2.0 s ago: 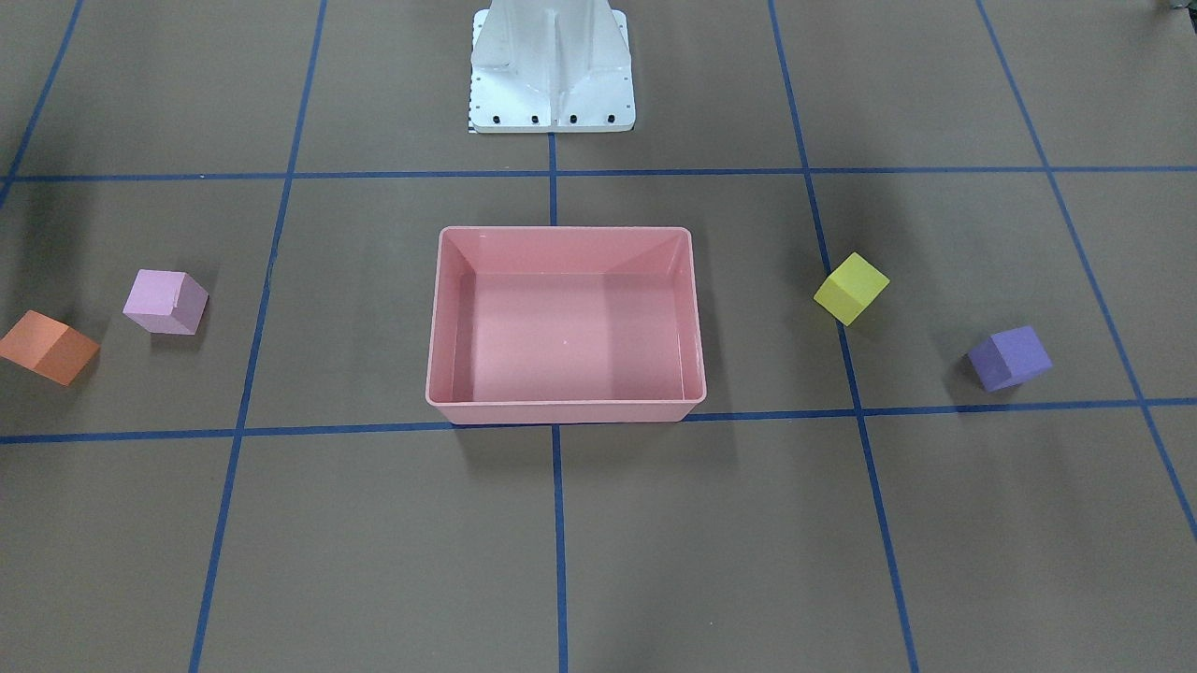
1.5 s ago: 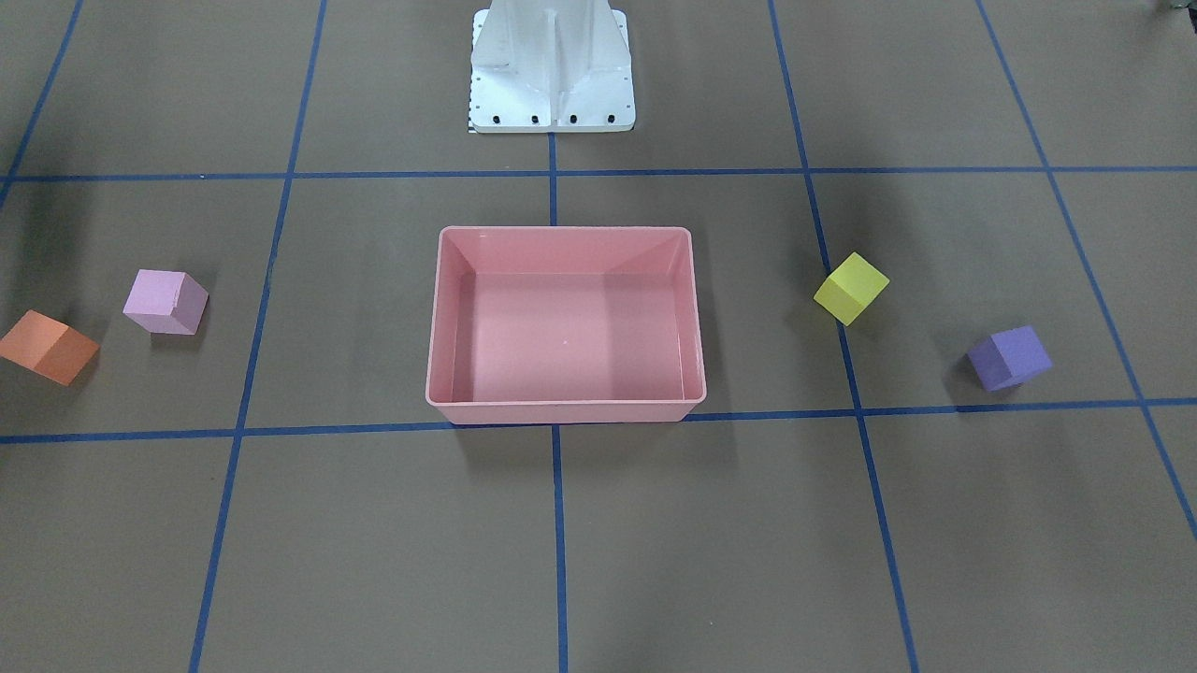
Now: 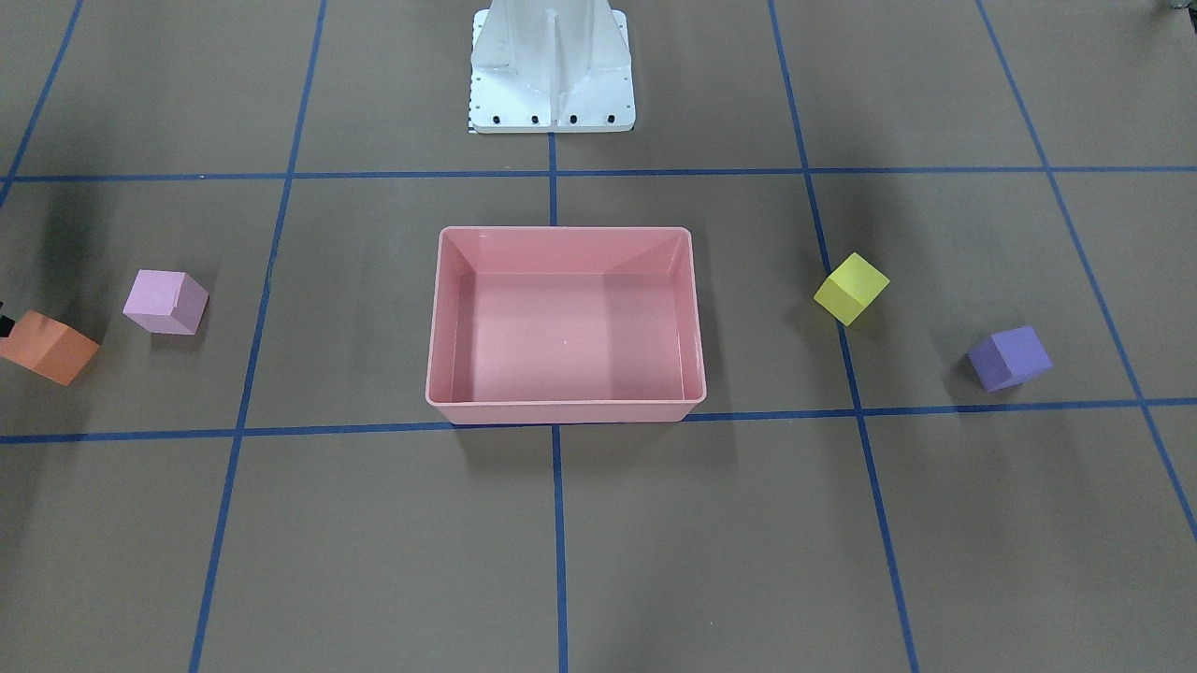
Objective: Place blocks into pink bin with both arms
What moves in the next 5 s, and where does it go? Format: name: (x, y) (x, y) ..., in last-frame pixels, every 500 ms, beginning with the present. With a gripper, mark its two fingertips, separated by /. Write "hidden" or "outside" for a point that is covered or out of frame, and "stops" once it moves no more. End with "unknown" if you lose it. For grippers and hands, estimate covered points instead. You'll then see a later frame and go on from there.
orange block: (47, 348) (47, 348) (47, 348) (47, 348) (45, 347) (44, 346) (68, 345) (164, 340) (260, 336) (426, 296) (493, 280)
robot's left gripper: outside outside outside outside outside outside outside outside/(1180, 250) (1107, 260)/(1054, 269) (996, 256)/(947, 275) (942, 251)/(896, 277)
robot's right gripper: (8, 330)/outside (36, 340)/outside (41, 348)/outside (53, 349)/outside (59, 348)/outside (64, 347)/(6, 334) (63, 345)/(26, 337) (90, 352)/(52, 345) (251, 337)/(213, 329) (459, 289)/(420, 283) (526, 267)/(488, 261)

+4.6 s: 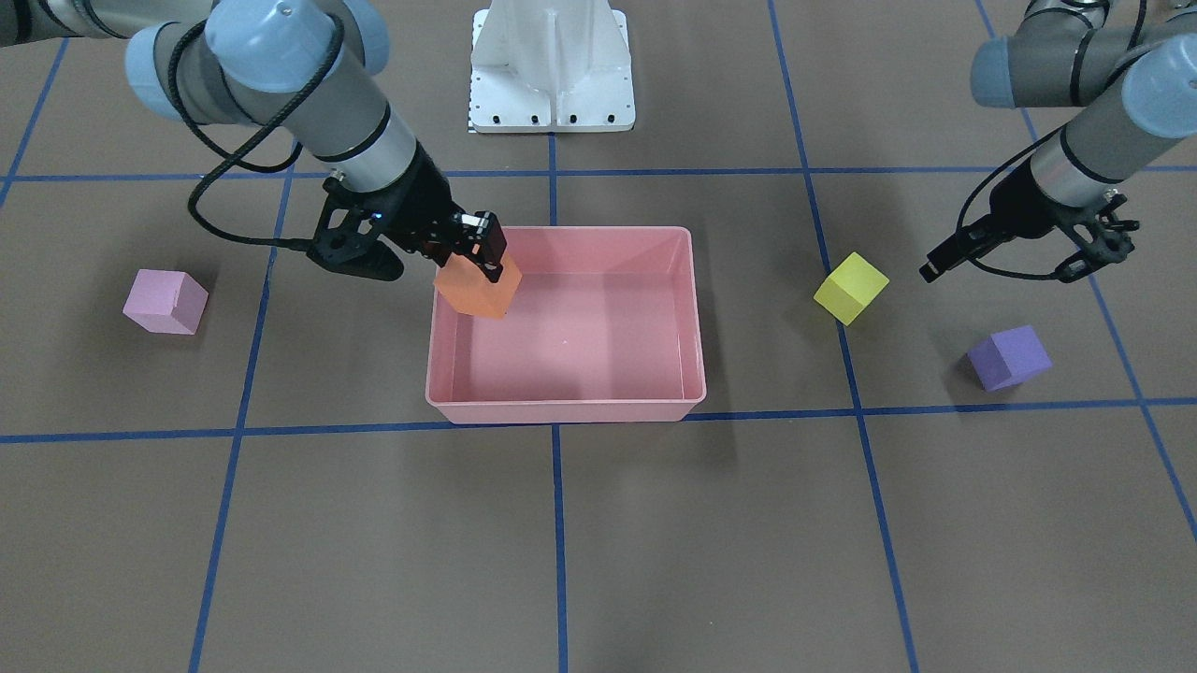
orange block: (479, 282) (498, 279) (517, 282) (534, 295) stops
yellow block: (851, 288) (851, 288) (851, 288) (851, 288) (851, 288) (812, 275) (749, 254) (684, 252) (636, 267) (624, 273) (620, 274)
robot's left gripper: (975, 255)/(927, 277) (929, 250)/(885, 277) (896, 261)/(854, 292) (889, 275)/(847, 307) (878, 274)/(837, 305) (859, 273)/(832, 292) (792, 242)/(761, 259) (697, 232)/(664, 248) (652, 255)/(618, 271) (640, 261)/(607, 277) (639, 263)/(606, 278)
robot's right gripper: (491, 278)/(453, 272) (529, 267)/(492, 261) (536, 273)/(482, 264) (535, 277)/(473, 266) (505, 285)/(443, 273) (360, 305)/(299, 290) (226, 323)/(160, 308) (166, 333)/(96, 320) (156, 331)/(87, 317) (176, 315)/(109, 304) (198, 305)/(132, 296)

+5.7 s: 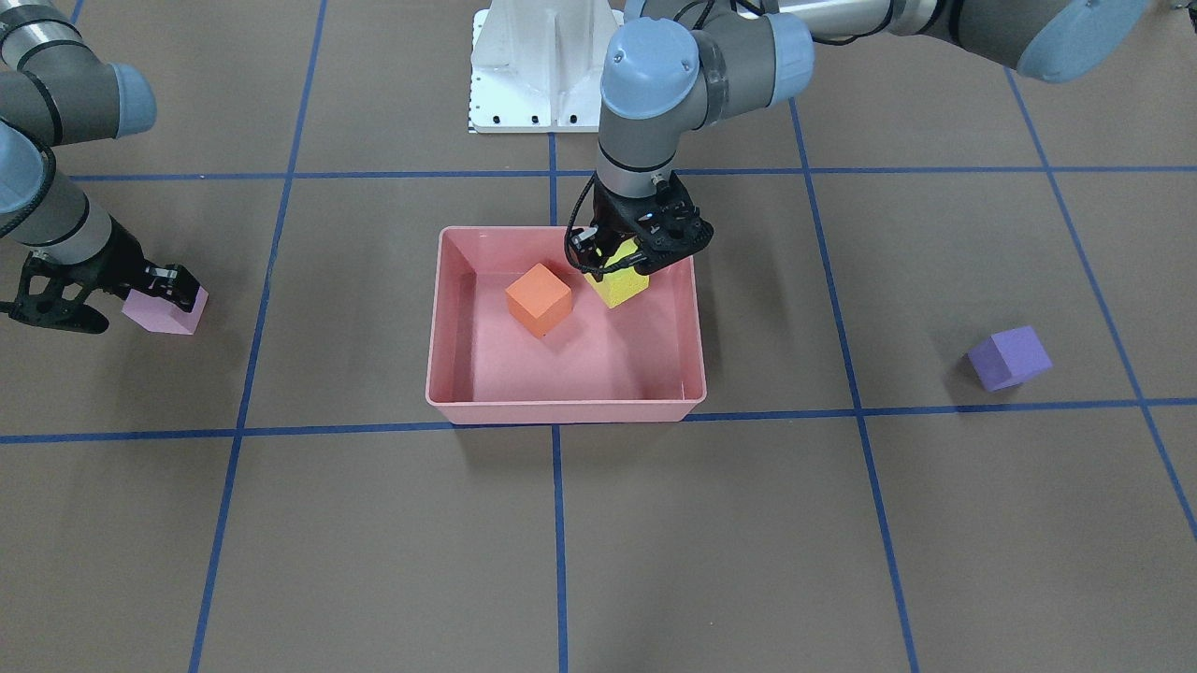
yellow block: (617, 273) (634, 299) stops
light pink block: (165, 301) (165, 301) (272, 302) (390, 304) (490, 310) (503, 340) (505, 347) stops
robot's left gripper: (637, 260)/(599, 277) (652, 250)/(592, 275) (778, 245)/(712, 259) (965, 289)/(893, 293) (1068, 332)/(993, 335) (1101, 361)/(1028, 365) (1059, 372)/(998, 387) (1027, 353)/(970, 367) (1021, 347)/(965, 358) (1032, 341)/(974, 351) (1042, 341)/(983, 354)
robot's right gripper: (193, 306)/(131, 298) (194, 304)/(151, 300) (276, 315)/(231, 309) (409, 297)/(365, 288) (515, 308)/(473, 299) (527, 326)/(486, 317) (533, 333)/(468, 317) stops

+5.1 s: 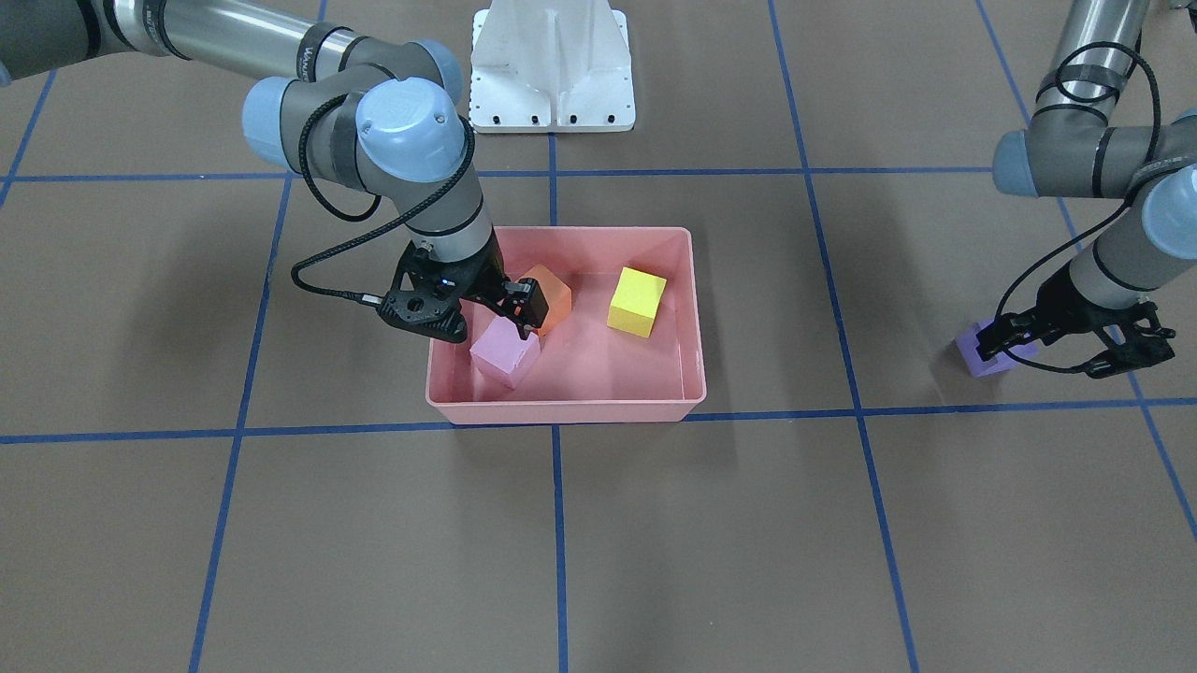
purple block: (995, 346) (995, 346) (951, 342) (882, 336) (770, 331) (643, 326) (608, 337) (594, 352) stops
robot's left gripper: (1042, 341)/(983, 354) (1029, 342)/(973, 355) (978, 347)/(943, 356) (854, 327)/(819, 343) (685, 289)/(647, 308) (618, 326)/(580, 344) (624, 335)/(569, 361) (780, 294)/(716, 308) (1059, 265)/(988, 261) outside/(1170, 267) outside/(1188, 264)
robot's right gripper: (524, 332)/(459, 316) (520, 320)/(453, 304) (376, 299)/(306, 281) (217, 312)/(142, 301) (176, 312)/(98, 305) (174, 312)/(96, 305) (171, 313)/(93, 306) (100, 316)/(18, 313) outside outside outside

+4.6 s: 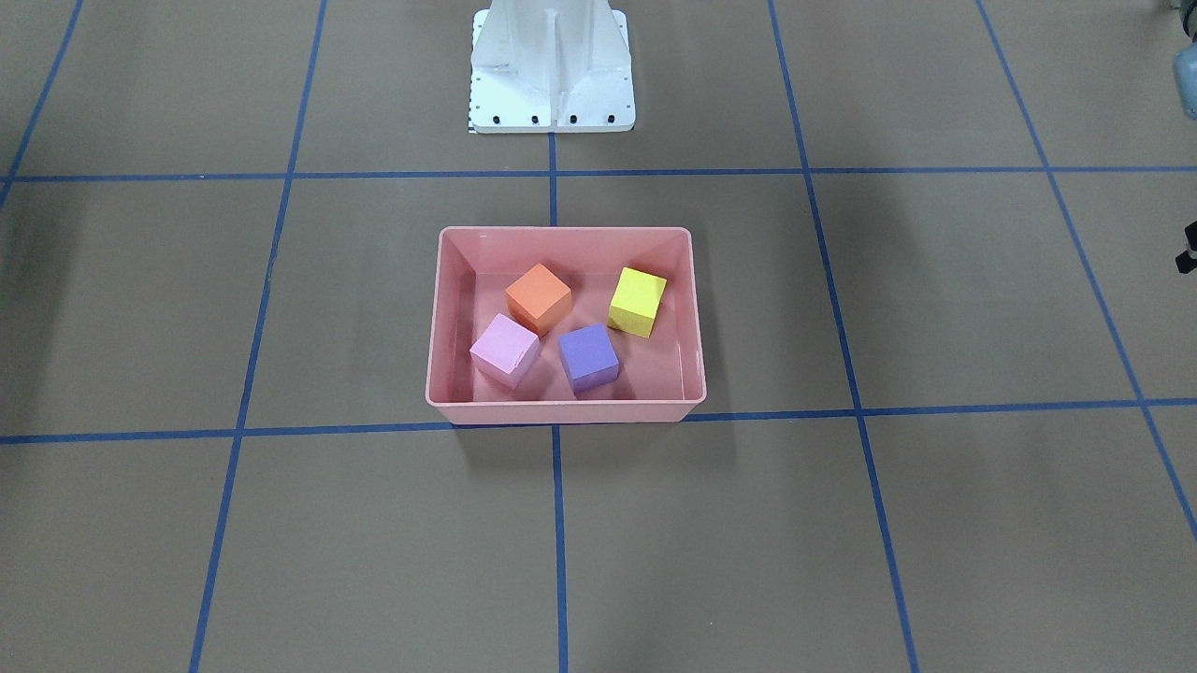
robot's left gripper: outside/(1183, 268) outside/(1187, 260) outside/(1175, 249) outside/(1175, 252) outside/(1176, 251) outside/(1177, 254) outside/(1177, 253) outside/(1182, 256) outside outside outside

